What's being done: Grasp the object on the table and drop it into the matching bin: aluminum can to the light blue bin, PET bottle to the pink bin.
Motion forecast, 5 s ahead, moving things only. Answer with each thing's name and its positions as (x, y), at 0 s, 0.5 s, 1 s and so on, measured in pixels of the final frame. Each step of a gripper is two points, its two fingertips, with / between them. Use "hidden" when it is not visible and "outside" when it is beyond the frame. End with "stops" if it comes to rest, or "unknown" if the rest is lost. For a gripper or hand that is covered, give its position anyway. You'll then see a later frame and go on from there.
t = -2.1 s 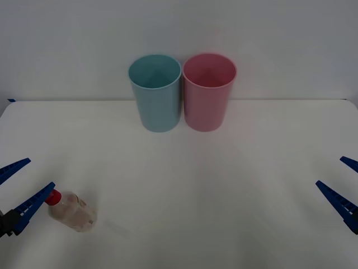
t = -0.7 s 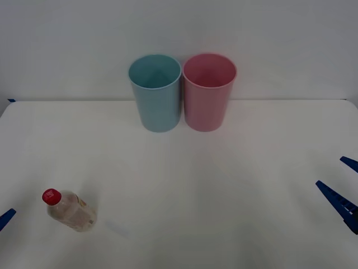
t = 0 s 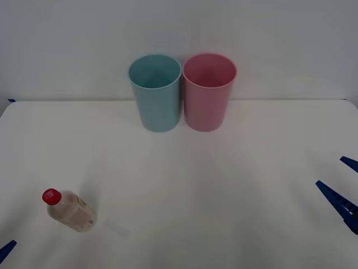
PET bottle with red cap: (72, 211) (72, 211) (72, 211) (72, 211) (72, 211) (72, 211) (72, 211) (71, 209) (67, 200) (58, 176) (51, 149)
robot's left gripper: (12, 242)/outside (32, 249)/(10, 220) (44, 251)/(20, 224) (64, 238)/(39, 214) (73, 227)/(49, 204) (90, 218)/(66, 196) (94, 214)/(72, 194) (86, 206)/(80, 201) (82, 198)/(76, 193) (74, 170)/(68, 166) (62, 146)/(56, 142)

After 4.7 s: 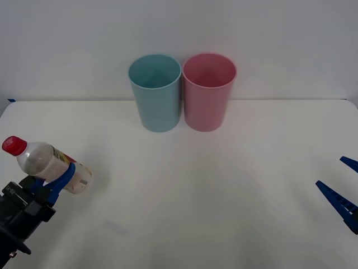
PET bottle with red cap: (51, 166) (51, 140) (58, 109) (88, 74) (145, 43) (184, 26) (206, 28) (224, 32) (224, 41) (217, 62) (211, 82)
robot's left gripper: (69, 160)/(62, 157) (68, 136)/(62, 132) (81, 104)/(75, 101) (107, 72)/(101, 69) (161, 40)/(156, 37) (199, 26)/(193, 23) (217, 28)/(210, 24) (234, 32)/(227, 27) (241, 35)/(217, 22) (225, 34)/(196, 19) (186, 49)/(160, 34)

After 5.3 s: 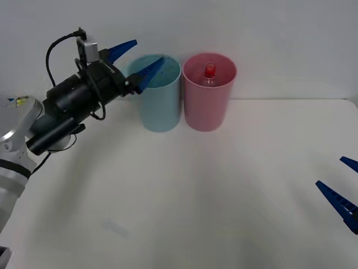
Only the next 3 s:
robot's left gripper: (158, 60)/(134, 43) (110, 82)/(88, 63) (70, 110)/(46, 86) (42, 145)/(14, 118) (17, 167)/outside outside outside

